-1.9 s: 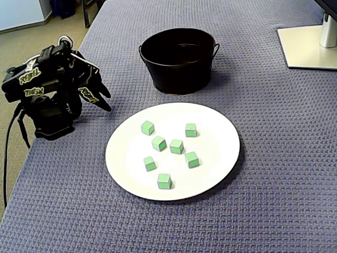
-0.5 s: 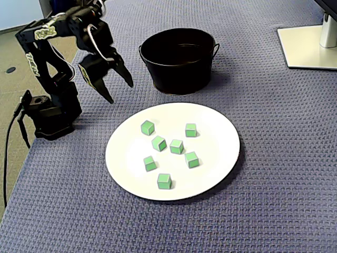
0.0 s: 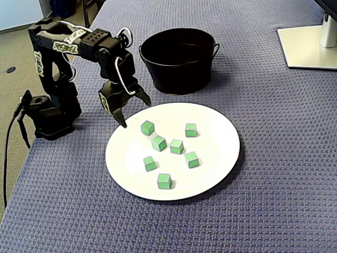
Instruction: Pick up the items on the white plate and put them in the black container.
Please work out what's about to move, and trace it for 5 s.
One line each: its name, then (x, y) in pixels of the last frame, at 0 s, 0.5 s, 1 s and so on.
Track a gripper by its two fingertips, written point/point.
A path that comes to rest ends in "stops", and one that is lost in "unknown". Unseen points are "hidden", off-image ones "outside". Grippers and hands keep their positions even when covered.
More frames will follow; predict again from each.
green cube: (148, 128) (148, 128) (147, 128) (146, 129) (145, 118) (141, 58) (151, 28) (171, 38) hidden hidden hidden
gripper: (126, 130)/(146, 119) (133, 142)/(151, 131) (138, 147)/(153, 137) (137, 143)/(151, 135) (141, 141)/(143, 140) (129, 103)/(131, 102) (157, 11)/(158, 10) (168, 63)/(170, 62) (162, 34)/(176, 16) (133, 116)/(157, 102) (143, 148)/(164, 134)

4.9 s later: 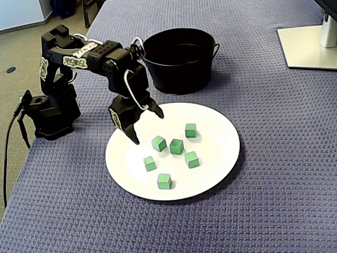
green cube: (159, 143) (159, 143) (159, 143) (163, 103) (168, 62) (172, 22) (173, 45) (174, 67) stops
gripper: (140, 147)/(161, 133) (148, 155)/(167, 142) (152, 157)/(162, 150) (151, 152)/(153, 150) (132, 39)/(134, 38) (173, 34)/(174, 33) (170, 59)/(182, 47) (137, 79)/(161, 60) (126, 154)/(155, 145) (134, 167)/(160, 162) (137, 172)/(157, 168)

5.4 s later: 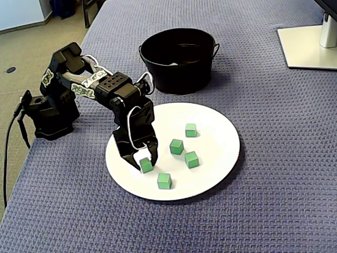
green cube: (146, 165) (125, 141) hidden (170, 60) hidden hidden hidden hidden hidden hidden hidden
green cube: (191, 130) (191, 130) (191, 130) (191, 130) (191, 130) (191, 130) (191, 130) (189, 130) (182, 128) (178, 126) (178, 126)
gripper: (139, 172)/(142, 171) (120, 148)/(123, 148) outside (169, 58)/(170, 57) (161, 57)/(174, 48) (135, 58)/(165, 38) (152, 124)/(183, 129) (169, 137)/(193, 139) (171, 136)/(176, 137) (165, 129)/(165, 129) (166, 125)/(183, 126)

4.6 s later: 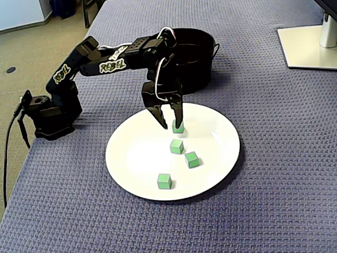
green cube: (178, 126) (178, 126) (177, 126) (175, 121) (163, 70) (161, 28) (171, 40) hidden hidden hidden hidden
gripper: (164, 128)/(164, 128) (165, 124)/(183, 126) (165, 127)/(180, 129) (165, 130)/(167, 130) (158, 81)/(160, 81) outside (175, 55)/(175, 54) (171, 40)/(184, 22) (148, 100)/(172, 96) (158, 141)/(181, 149) (160, 147)/(175, 152)

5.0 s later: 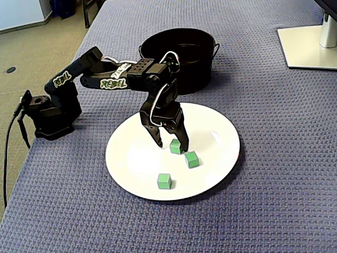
green cube: (176, 147) (168, 146) (155, 59) hidden (171, 44) (178, 58) (180, 62) stops
green cube: (192, 160) (192, 160) (192, 160) (192, 160) (192, 160) (192, 160) (192, 160) (192, 160) (192, 160) (191, 161) (185, 139)
gripper: (160, 147)/(175, 152) (161, 146)/(163, 147) (148, 100)/(150, 99) outside (172, 44)/(173, 42) (169, 43)/(180, 28) (136, 67)/(160, 49) (166, 140)/(189, 129) (179, 164)/(199, 153) (182, 168)/(197, 161) (180, 172)/(182, 171)

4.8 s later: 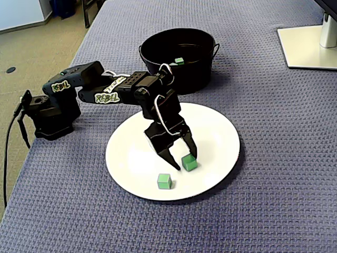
green cube: (190, 162) (178, 104) (167, 47) (157, 1) hidden hidden hidden hidden hidden hidden hidden
gripper: (181, 171)/(188, 168) (175, 167)/(177, 166) (153, 33)/(154, 31) (165, 19)/(166, 17) (166, 52)/(174, 40) (154, 60)/(167, 43) (143, 148)/(162, 133) (151, 181)/(164, 165) (160, 191)/(173, 175) (160, 199)/(173, 184) (163, 201)/(168, 195)

